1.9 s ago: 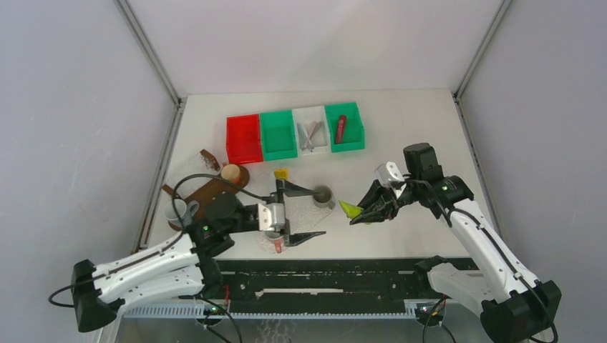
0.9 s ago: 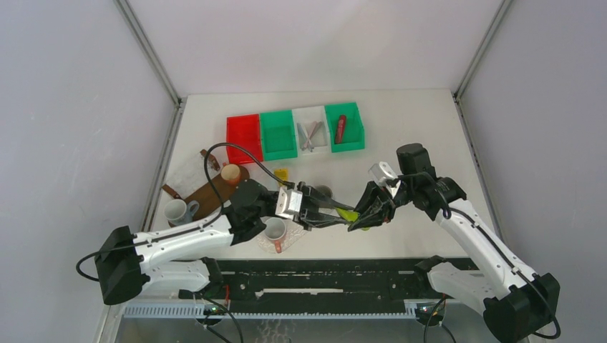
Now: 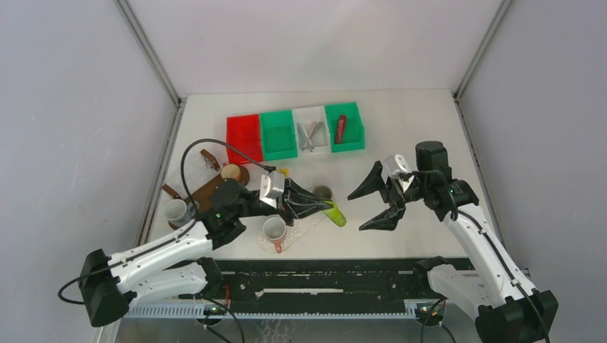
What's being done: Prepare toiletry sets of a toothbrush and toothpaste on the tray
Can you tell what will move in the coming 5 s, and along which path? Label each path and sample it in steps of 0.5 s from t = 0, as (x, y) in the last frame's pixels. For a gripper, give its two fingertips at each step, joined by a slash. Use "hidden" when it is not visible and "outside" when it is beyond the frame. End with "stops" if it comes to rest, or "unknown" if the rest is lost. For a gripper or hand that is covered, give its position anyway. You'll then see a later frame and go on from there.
lime green toothpaste tube: (333, 212) (269, 181) (203, 149) (198, 150) (194, 151) (194, 153) (197, 156) stops
robot's left gripper: (332, 202)/(332, 202) (260, 161)/(260, 161) (194, 134)/(194, 134) (176, 132)/(176, 132) (183, 137)/(183, 137) (190, 141)/(190, 141) (187, 141)/(193, 140) (168, 131)/(186, 127) (161, 128)/(189, 121) (199, 129)/(220, 123) (240, 129)/(264, 127)
robot's right gripper: (359, 225)/(348, 198) (359, 212)/(356, 186) (359, 206)/(360, 181) (359, 205)/(361, 180) (359, 204)/(361, 179) (359, 204)/(361, 179) (359, 204)/(361, 179) (361, 202)/(364, 177) (362, 200)/(366, 176) stops

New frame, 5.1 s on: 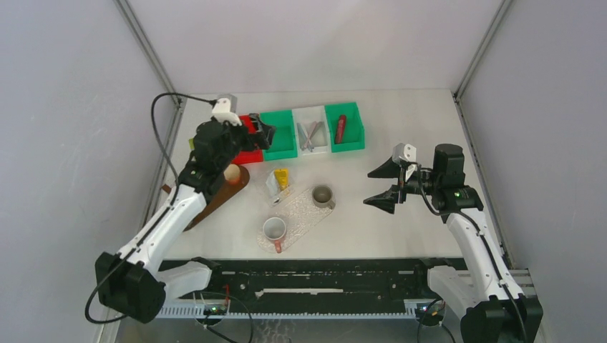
red-pink toothpaste tube: (340, 129) (340, 129) (340, 129) (340, 129) (340, 129) (334, 130) (325, 133) (326, 133) (323, 134) stops
row of red, green and white bins: (295, 133) (295, 133) (295, 133) (295, 133) (294, 132) (288, 132) (279, 133) (278, 133) (274, 132) stops
light blue toothbrush: (306, 136) (306, 136) (306, 136) (306, 136) hidden hidden (285, 135) hidden (280, 135) stops
robot's left gripper: (249, 127)/(274, 127) (286, 120)/(313, 125) (318, 115)/(342, 121) (337, 115)/(351, 118) (340, 127)/(351, 127) (335, 127)/(357, 126) (330, 133)/(352, 135) (321, 115)/(340, 118) (319, 134)/(331, 137) (316, 141)/(322, 142) (318, 140)/(318, 140)

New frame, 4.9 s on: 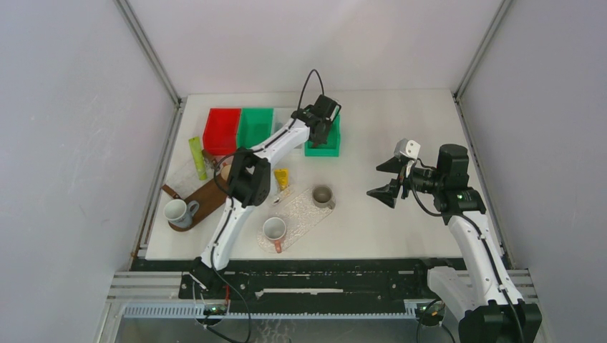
red-pink toothpaste tube: (321, 134) (325, 122) (331, 164) (336, 193) (340, 202) (344, 211) (349, 209) (354, 187) (355, 186) (311, 175) (211, 165)
robot's left gripper: (318, 141)/(318, 141) (317, 131)/(317, 131) (318, 157)/(318, 157) (328, 209)/(328, 209) (333, 215)/(333, 215) (335, 213)/(336, 214) (324, 178)/(333, 199) (333, 174)/(340, 194) (345, 183)/(345, 183) (315, 176)/(315, 176) (194, 159)/(194, 159)
robot's right gripper: (368, 191)/(376, 168) (368, 191)/(376, 168) (367, 201)/(372, 175) (364, 216)/(364, 187) (352, 227)/(348, 206) (352, 221)/(350, 212) (356, 217)/(355, 208) (361, 199)/(360, 191) (359, 200)/(359, 192) (360, 208)/(358, 184) (359, 203)/(360, 180)

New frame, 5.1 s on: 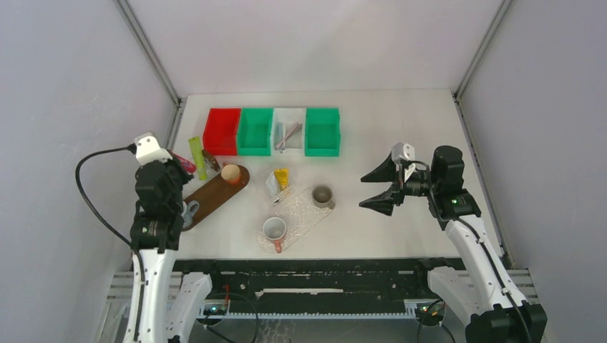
red-pink toothpaste tube: (180, 162) hidden (171, 171) (173, 173) (176, 177) stops
robot's left gripper: (177, 159)/(177, 159) (163, 165)/(163, 165) (162, 165)/(162, 165) (162, 165)/(162, 165) (167, 171)/(167, 171) (168, 172)/(176, 168) (159, 159)/(179, 151) (178, 146)/(198, 142) (196, 145)/(198, 145) (197, 145)/(197, 145) (202, 148)/(202, 148)

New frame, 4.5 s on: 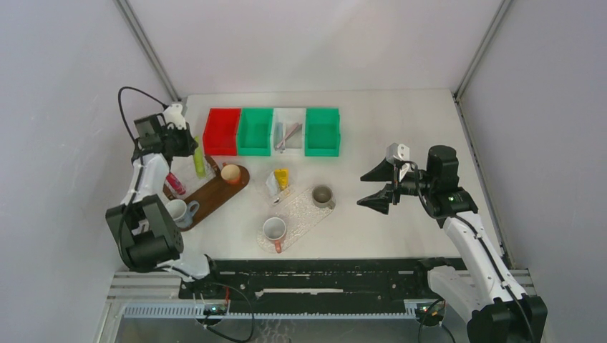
robot's left gripper: (197, 144)/(197, 144) (202, 148)/(202, 148) (197, 148)/(200, 148) (184, 143)/(198, 144) (173, 138)/(197, 134) (190, 124)/(211, 121) (232, 120)/(254, 119) (271, 118)/(287, 122) (280, 130)/(290, 132) (281, 138)/(286, 139) (283, 136)/(283, 136)

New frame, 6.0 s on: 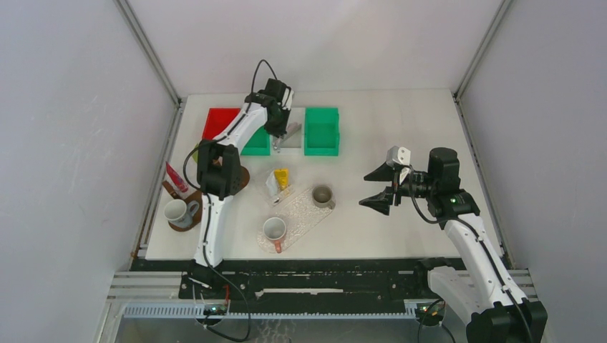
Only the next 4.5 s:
pink toothbrush: (285, 135) (285, 135) (285, 131) (282, 117) (309, 144) (337, 172) (347, 199) (354, 221) (353, 221) (358, 201)
robot's left gripper: (280, 137)/(282, 137) (281, 137)/(281, 137) (281, 134)/(281, 134) (279, 121)/(279, 121) (287, 123)/(287, 123) (328, 178)/(328, 178) (351, 210)/(351, 210) (357, 222)/(357, 222) (343, 209)/(352, 221) (296, 187)/(305, 212)
robot's right gripper: (359, 201)/(363, 178) (359, 201)/(363, 178) (359, 201)/(363, 178) (359, 202)/(363, 179) (361, 210)/(362, 185) (372, 211)/(372, 180) (380, 215)/(376, 188) (379, 212)/(377, 208) (372, 220)/(371, 218) (367, 210)/(367, 208)

